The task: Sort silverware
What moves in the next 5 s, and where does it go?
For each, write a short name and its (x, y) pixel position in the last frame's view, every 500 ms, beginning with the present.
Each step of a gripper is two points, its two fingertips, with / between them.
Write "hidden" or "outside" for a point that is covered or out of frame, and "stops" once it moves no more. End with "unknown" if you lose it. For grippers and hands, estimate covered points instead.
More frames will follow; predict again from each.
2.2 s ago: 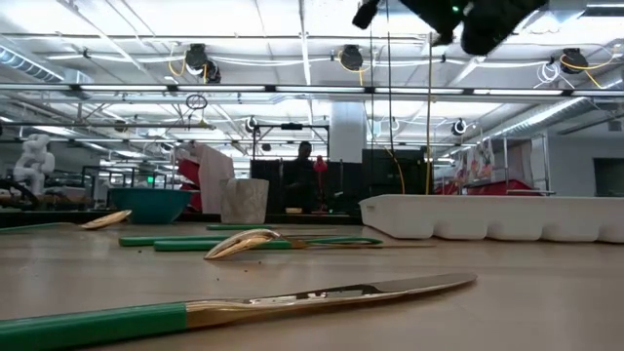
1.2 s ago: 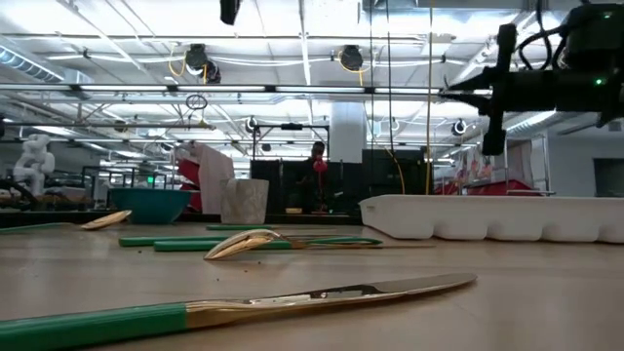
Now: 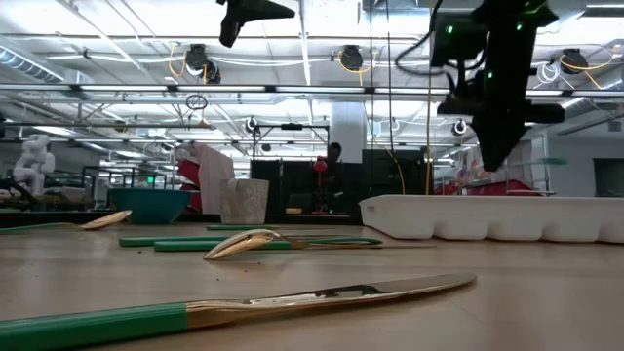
green-handled gold utensil: (503, 167) (485, 170) (479, 172) (480, 174) (490, 185) hidden hidden hidden hidden hidden hidden
robot's left gripper: (297, 15)/outside (296, 17)/(301, 1) (295, 18)/(300, 1) (293, 23)/(297, 5) (293, 22)/(297, 4) (293, 22)/(297, 4) (292, 20)/(297, 2) (256, 37)/(261, 23) (217, 102)/(224, 95) (174, 84)/(181, 75) (171, 79)/(178, 70)
robot's right gripper: (489, 173)/(489, 173) (476, 177)/(476, 177) (468, 176)/(468, 176) (472, 180)/(472, 180) (480, 202)/(480, 202) (474, 210)/(472, 204) (448, 183)/(448, 176) (398, 78)/(403, 78) (360, 67)/(360, 68) (285, 129)/(284, 132) (262, 167)/(261, 168)

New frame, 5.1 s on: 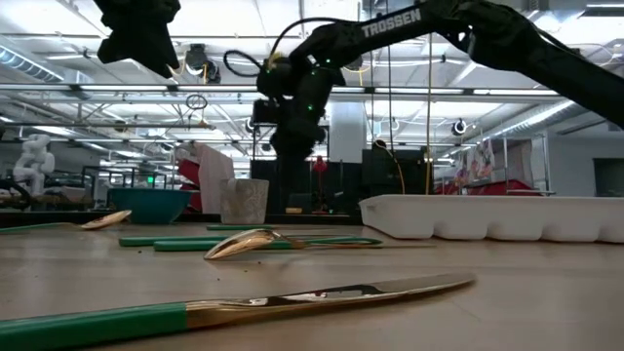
robot's right gripper: (279, 183)/(276, 182) (280, 192)/(275, 191) (283, 227)/(278, 222) (277, 231)/(273, 227) (277, 234)/(275, 231) (282, 231)/(282, 231) (286, 210)/(286, 210) (268, 207)/(263, 204) (260, 231)/(255, 224) (270, 245)/(268, 243) (271, 243)/(271, 243)

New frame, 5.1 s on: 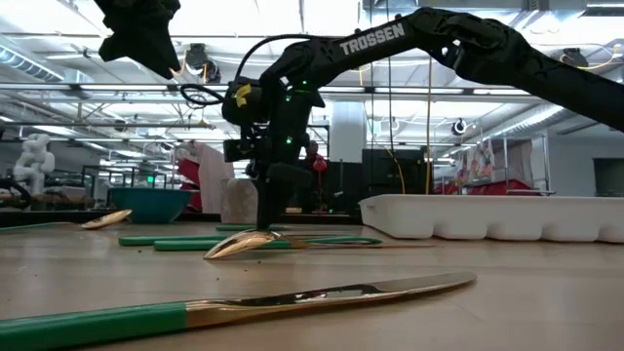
green-handled gold knife: (285, 228) (293, 228) (293, 228) (293, 228) (293, 228) (293, 228) (291, 228) (291, 208) (300, 158) (327, 105) (358, 89)
robot's left gripper: (172, 81)/(179, 73) (169, 82)/(176, 75) (165, 85)/(172, 79) (166, 85)/(172, 79) (158, 103)/(165, 98) stops
robot's right gripper: (271, 239)/(271, 239) (270, 212)/(270, 212) (288, 212)/(287, 212) (289, 219)/(284, 216) (282, 238)/(278, 235) (287, 254)/(287, 254) (279, 238)/(279, 238) (270, 216)/(270, 216) (284, 156)/(284, 156) (328, 88)/(328, 88) (351, 82)/(351, 82)

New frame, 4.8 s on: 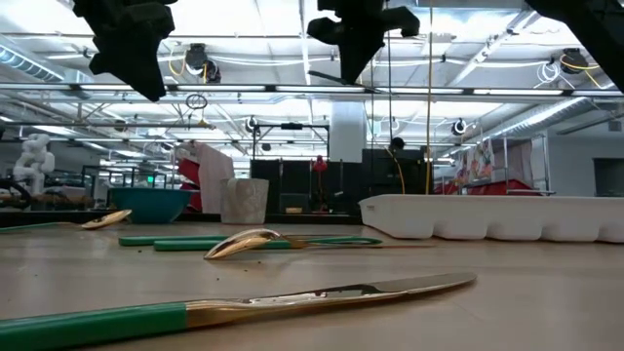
green-handled gold knife: (346, 82) (377, 99) (408, 116) (439, 133) (427, 183) (427, 202) hidden hidden hidden hidden hidden
robot's left gripper: (157, 103)/(164, 98) (157, 103)/(164, 99) (164, 100)/(171, 95) (169, 97)/(177, 92) (169, 98)/(176, 93) stops
robot's right gripper: (350, 84)/(350, 84) (369, 74)/(369, 74) (467, 89)/(467, 89) (439, 133)/(439, 133) (427, 188)/(427, 188) (432, 207)/(432, 207) (437, 220)/(437, 220) (453, 234)/(453, 234) (454, 234)/(442, 235) (450, 211)/(427, 210) (501, 130)/(490, 138)

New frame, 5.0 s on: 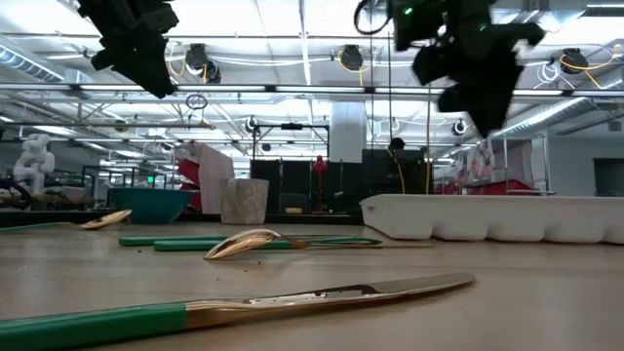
green-handled gold spoon: hidden hidden hidden hidden hidden hidden hidden hidden (622, 212) (608, 163) (547, 67)
robot's right gripper: (501, 130)/(490, 138) outside outside outside outside outside outside outside outside (616, 177)/(616, 177) (531, 63)/(532, 63)

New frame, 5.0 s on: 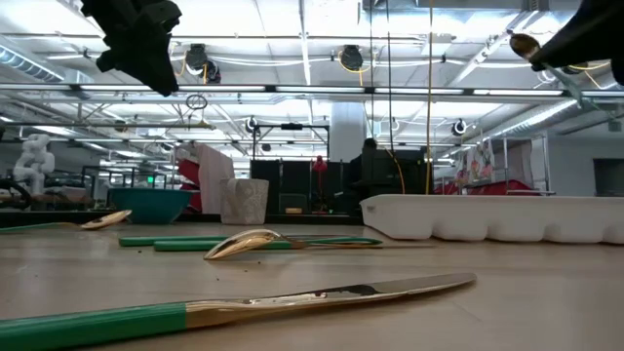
green-handled gold spoon: (547, 67) (542, 88) (536, 106) (532, 111) (534, 86) (556, 23) hidden hidden hidden hidden (447, 29)
robot's left gripper: (170, 97)/(177, 92) (198, 77)/(205, 69) (200, 76)/(207, 67) (205, 80)/(212, 71) (214, 88)/(221, 80) (226, 94)/(233, 85) (235, 93)/(243, 84) stops
robot's right gripper: (531, 63)/(532, 63) (543, 73)/(543, 73) (531, 104)/(531, 104) (527, 116)/(527, 116) (523, 74)/(523, 74) (554, 51)/(554, 51) outside outside outside outside (435, 25)/(435, 25)

